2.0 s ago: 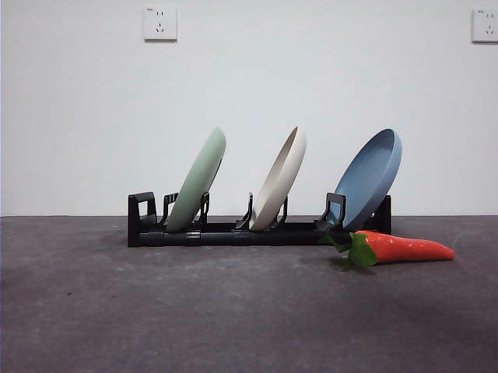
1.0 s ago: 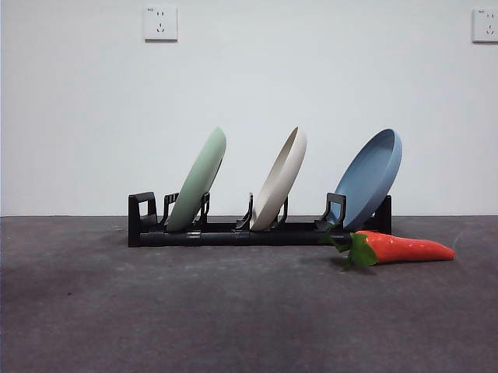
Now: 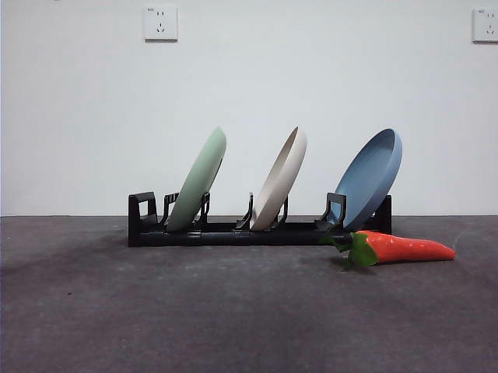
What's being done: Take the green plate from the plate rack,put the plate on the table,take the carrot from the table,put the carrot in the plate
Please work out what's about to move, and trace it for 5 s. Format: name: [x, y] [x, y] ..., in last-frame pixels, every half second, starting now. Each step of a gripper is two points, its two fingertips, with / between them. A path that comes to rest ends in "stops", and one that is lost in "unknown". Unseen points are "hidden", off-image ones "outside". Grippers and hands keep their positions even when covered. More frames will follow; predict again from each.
green plate: [197, 180] [197, 180] [197, 180] [199, 170] [198, 136] [174, 83] [214, 198] [227, 268] [227, 272] stops
left gripper: outside [163, 88]/[207, 66] [198, 147]/[232, 141] [214, 144]/[228, 143] [209, 102]/[220, 103] [197, 43]/[205, 48] [240, 190]/[246, 199] [237, 277]/[250, 302] [230, 268]/[259, 329] outside outside
right gripper: outside outside outside outside outside outside outside outside [428, 62]/[480, 107] [388, 182]/[408, 194] [371, 244]/[377, 233]

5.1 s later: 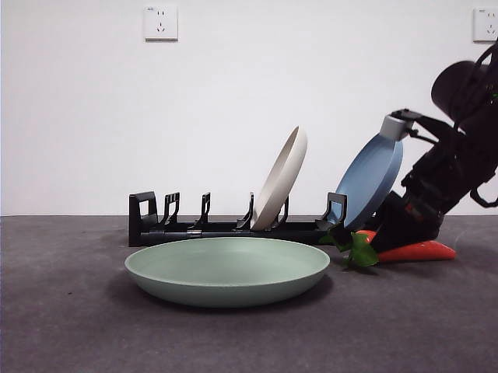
orange carrot with green leaves: [391, 249] [377, 246] [369, 250] [222, 215] [221, 256] stops
right gripper: [371, 249]/[376, 235] [368, 252]/[371, 241] [358, 253]/[367, 242] [218, 219]/[235, 213] [219, 262]/[236, 253] [238, 163]/[300, 182] [376, 53]/[439, 120] outside outside outside outside

